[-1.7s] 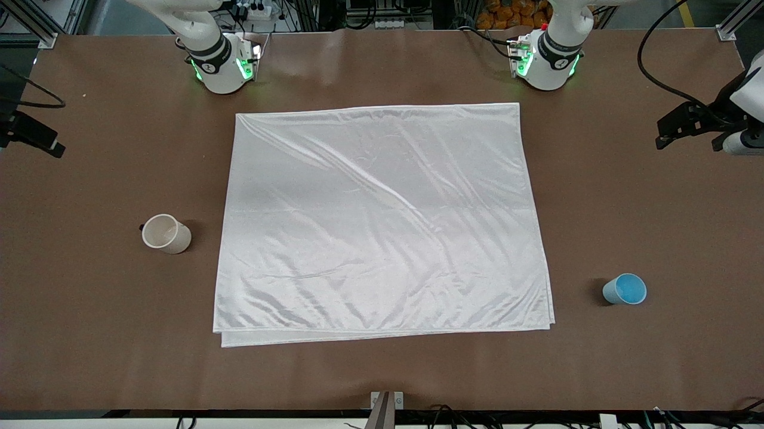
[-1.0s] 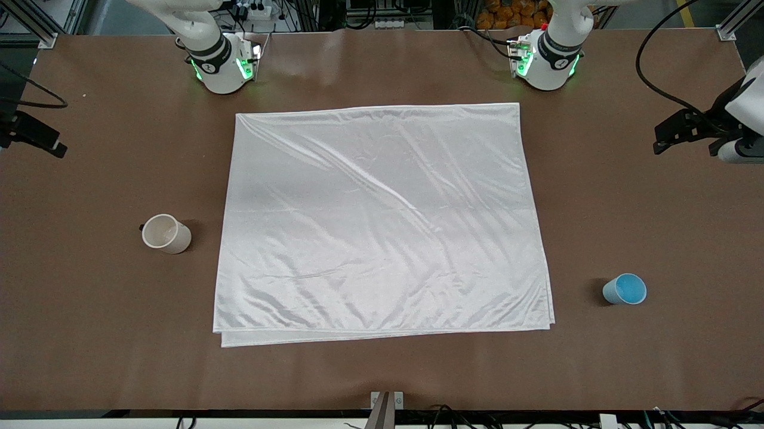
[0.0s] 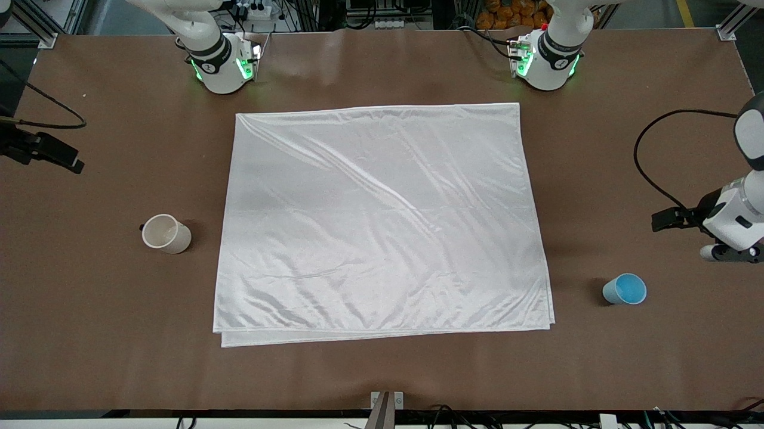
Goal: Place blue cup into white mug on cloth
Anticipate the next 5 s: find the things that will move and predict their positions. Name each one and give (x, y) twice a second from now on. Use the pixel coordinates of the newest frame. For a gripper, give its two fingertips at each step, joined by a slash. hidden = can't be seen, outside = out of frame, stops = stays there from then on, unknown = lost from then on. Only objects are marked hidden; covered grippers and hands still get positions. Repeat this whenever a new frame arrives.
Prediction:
blue cup: (624, 290) (624, 290) (624, 290) (624, 290) (628, 292) (632, 294) (634, 295) (638, 294) (645, 285) (651, 270) (648, 255)
robot's left gripper: (655, 228)/(699, 228) (650, 266)/(691, 265) (642, 290)/(680, 288) (634, 294)/(670, 293) (639, 293)/(649, 292) (645, 295)/(647, 295) (648, 297)/(650, 297) (653, 295)/(655, 295) (657, 287)/(659, 286) (669, 270)/(671, 269) (682, 246)/(685, 246)
robot's right gripper: (32, 160)/(79, 168) (55, 181)/(100, 183) (66, 199)/(107, 188) (93, 209)/(127, 190) (107, 223)/(131, 197) (114, 235)/(133, 206) (120, 239)/(136, 210) (127, 240)/(141, 210) (136, 240)/(148, 211) (144, 233)/(149, 221) (151, 234)/(153, 227)

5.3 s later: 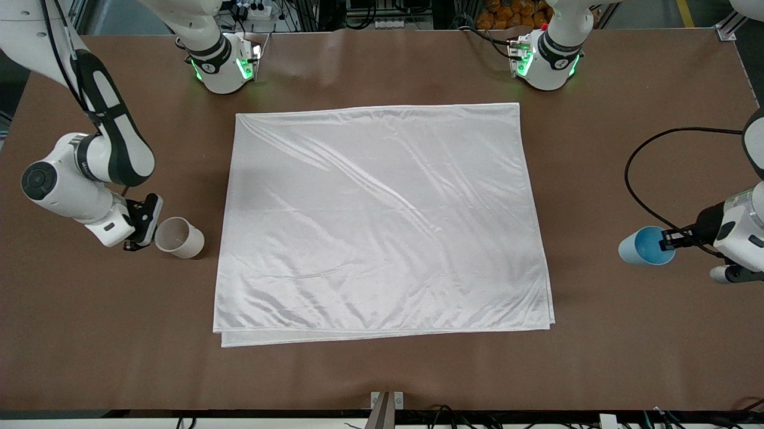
white mug: (179, 237) (211, 238) (242, 240) (288, 227) (333, 214) (361, 212) (381, 209) stops
blue cup: (646, 247) (602, 246) (559, 245) (526, 245) (494, 244) (476, 243) (478, 244) (450, 232) (434, 223) (419, 214) (406, 212)
robot's left gripper: (663, 247)/(665, 246) (622, 246)/(624, 246) (572, 243)/(574, 242) (548, 239)/(550, 238) (504, 240)/(506, 239) (487, 238)/(488, 237) (487, 240)/(489, 239) (461, 227)/(463, 226) (445, 218)/(447, 217) (430, 208)/(432, 207) (413, 198)/(415, 197)
robot's right gripper: (157, 239)/(159, 232) (185, 244)/(186, 238) (219, 247)/(220, 241) (272, 238)/(272, 232) (306, 222)/(307, 215) (335, 219)/(335, 212) (354, 213)/(354, 207) (359, 217)/(359, 205) (351, 227)/(354, 197) (315, 223)/(324, 191) (249, 226)/(272, 193)

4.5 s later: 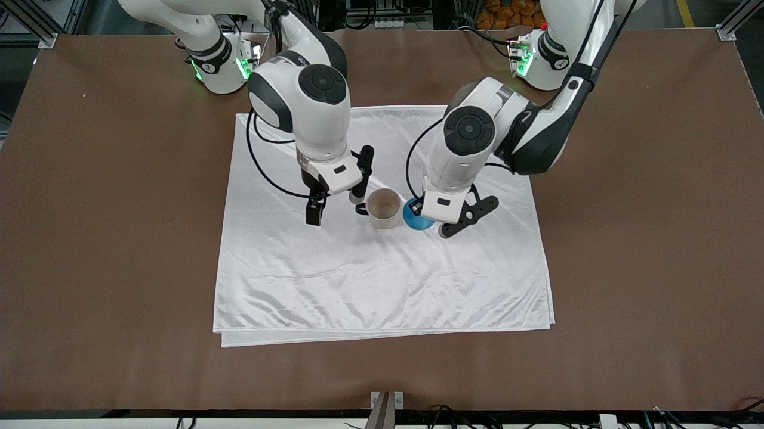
blue cup: (419, 214) (406, 212) (393, 209) (380, 206) (380, 208) (383, 210) (388, 211) stops
robot's left gripper: (430, 208)/(432, 207) (413, 198)/(415, 197) (393, 196)/(394, 195) (390, 195)/(392, 195) (393, 199)/(394, 198) (391, 203)/(392, 202) (393, 206)/(394, 205) (391, 213)/(404, 205) (381, 217)/(409, 200) (414, 240)/(445, 222) (519, 271)/(556, 257)
robot's right gripper: (315, 223)/(324, 191) (249, 226)/(272, 193) (149, 221)/(190, 190) (55, 218)/(106, 192) (38, 193)/(94, 176) (28, 179)/(84, 171) (35, 162)/(86, 161) (37, 155)/(85, 160) (36, 155)/(85, 160) (38, 154)/(87, 159) (21, 151)/(70, 157)

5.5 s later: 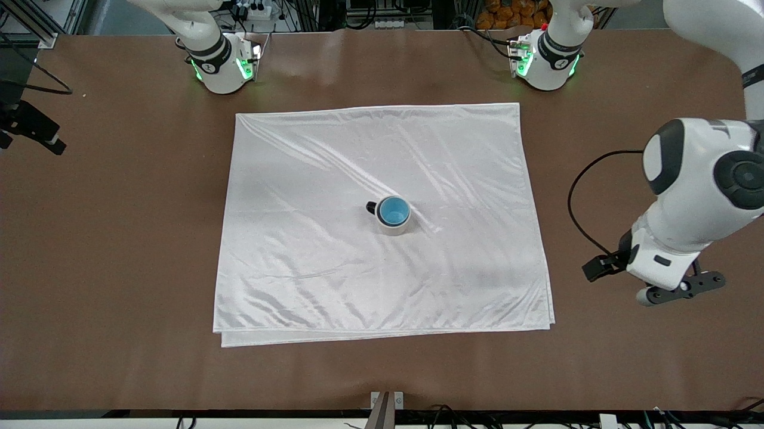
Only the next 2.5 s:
robot's left gripper: (592, 278)/(632, 266) (655, 218)/(700, 211) (681, 147)/(731, 144) (671, 137)/(723, 138) (677, 137)/(729, 137) (679, 136)/(731, 137)

